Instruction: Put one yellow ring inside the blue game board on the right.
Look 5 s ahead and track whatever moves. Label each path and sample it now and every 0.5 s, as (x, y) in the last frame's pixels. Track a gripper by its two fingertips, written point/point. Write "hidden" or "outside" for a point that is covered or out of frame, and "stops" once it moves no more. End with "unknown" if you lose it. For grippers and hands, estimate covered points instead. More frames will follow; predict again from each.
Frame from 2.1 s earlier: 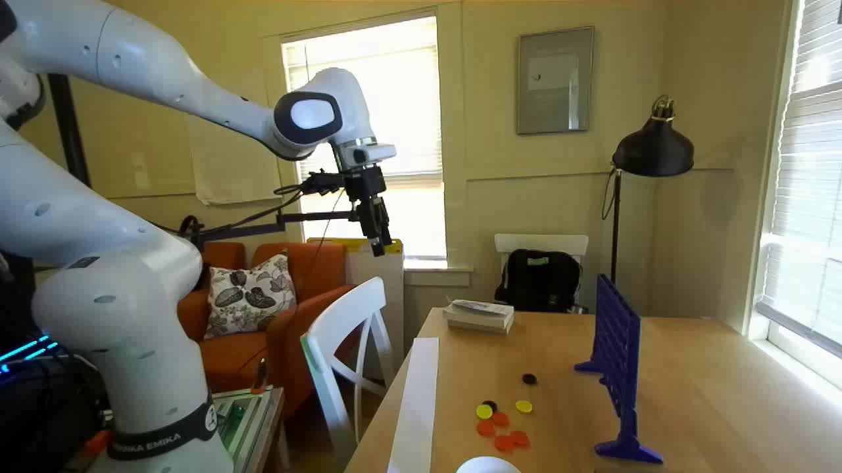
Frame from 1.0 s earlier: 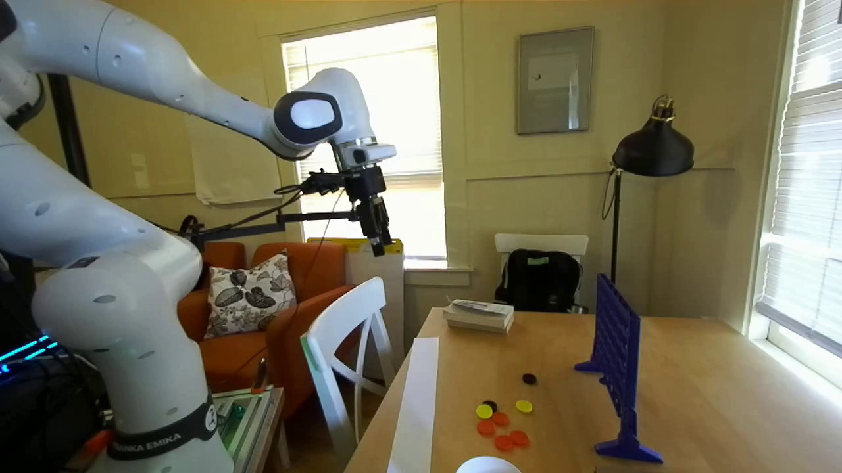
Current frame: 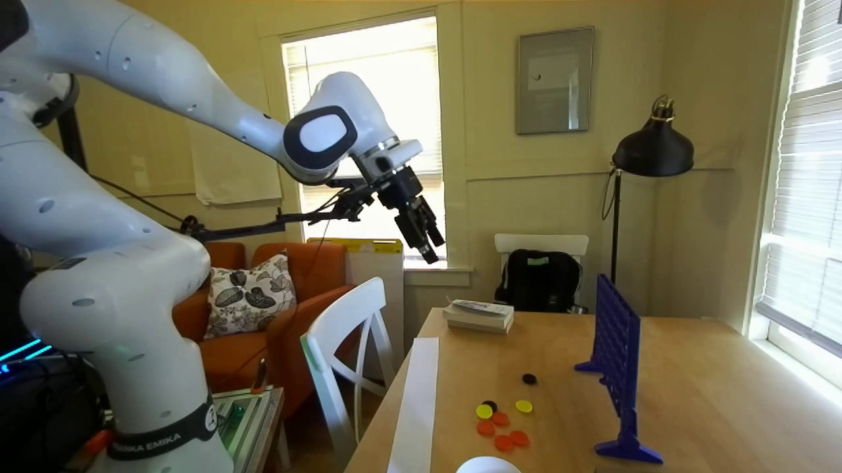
gripper: (436, 261)/(442, 245) (451, 294)/(453, 275) (466, 311)/(463, 292) (466, 310)/(462, 290) (476, 313)/(464, 292) (470, 337)/(456, 314) (489, 361)/(471, 339) (501, 375)/(481, 352) (501, 378)/(482, 354) (511, 396)/(492, 369) (525, 404)/(503, 377)

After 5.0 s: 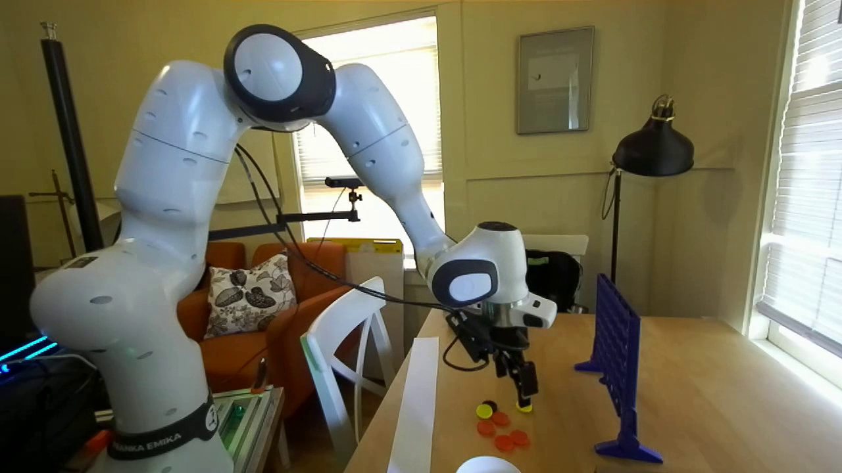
gripper: (525, 404)/(503, 377) (535, 408)/(513, 381) (536, 410)/(513, 383) (537, 412)/(514, 385) (539, 413)/(516, 386) (536, 410)/(522, 394) (533, 406)/(528, 399) (537, 412)/(519, 391) (536, 415)/(513, 388) (532, 413)/(517, 396) (530, 411)/(518, 397)

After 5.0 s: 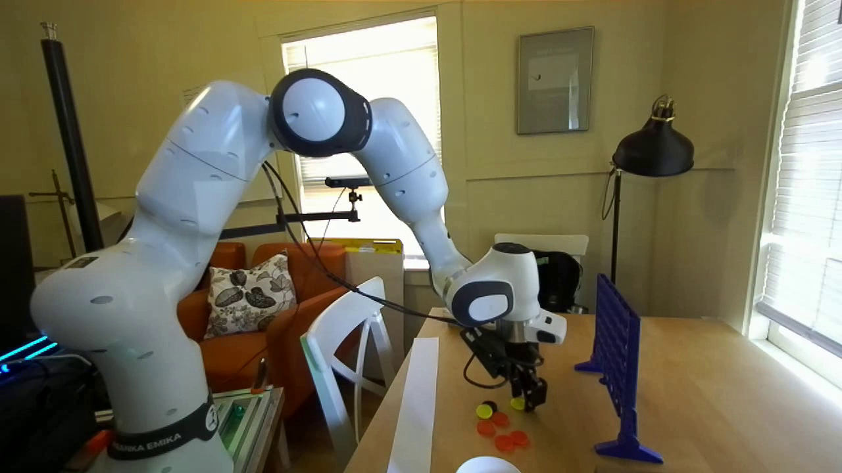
yellow ring: (518, 403) (518, 403) (518, 403) (518, 392) (524, 364) (541, 347) (560, 340) (570, 337) (580, 335) (589, 327) (595, 315)
gripper: (530, 411)/(518, 397) (532, 412)/(511, 389) (529, 408)/(520, 398) (526, 401)/(517, 392) (532, 362)/(523, 355) (552, 345)/(542, 339) (577, 336)/(566, 330) (578, 334)/(566, 328) (596, 335)/(584, 330) (603, 325)/(590, 322) (608, 307)/(595, 304)

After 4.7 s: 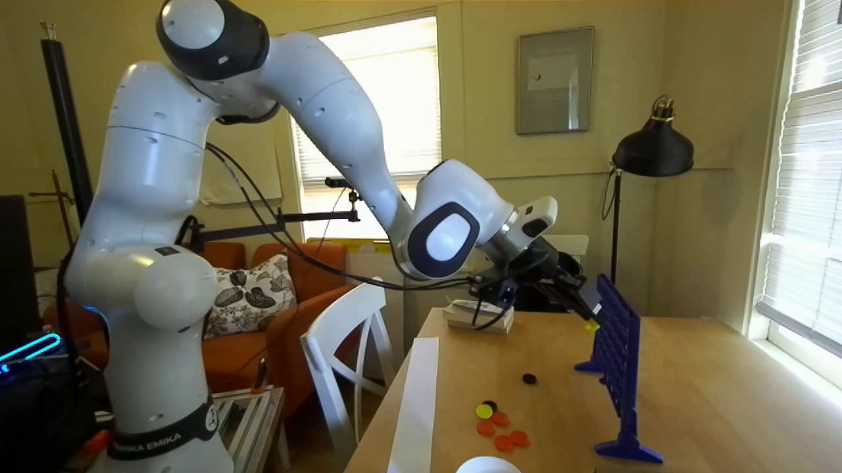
yellow ring: (592, 325) (597, 310) (601, 296) (601, 293) (601, 293) (601, 293) (601, 293) (601, 293) (602, 293) (606, 293) (614, 294)
gripper: (604, 319)/(591, 316) (609, 301)/(596, 299) (611, 286)/(598, 286) (611, 280)/(598, 280) (610, 283)/(597, 282) (610, 283)/(597, 282) (610, 283)/(597, 282) (610, 283)/(597, 282) (610, 283)/(597, 282) (616, 283)/(602, 283) (623, 283)/(608, 282)

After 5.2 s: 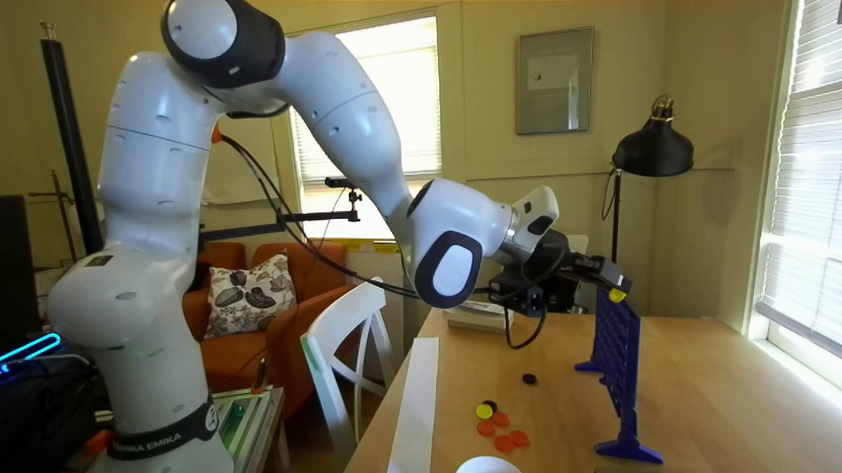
yellow ring: (617, 294) (620, 295) (623, 296) (626, 297) (629, 300) (633, 303) stops
gripper: (627, 286)/(612, 284) (630, 288)/(615, 286) (634, 287)/(620, 285) (635, 288)/(622, 286) (642, 290)/(628, 288) (643, 295)/(629, 292) stops

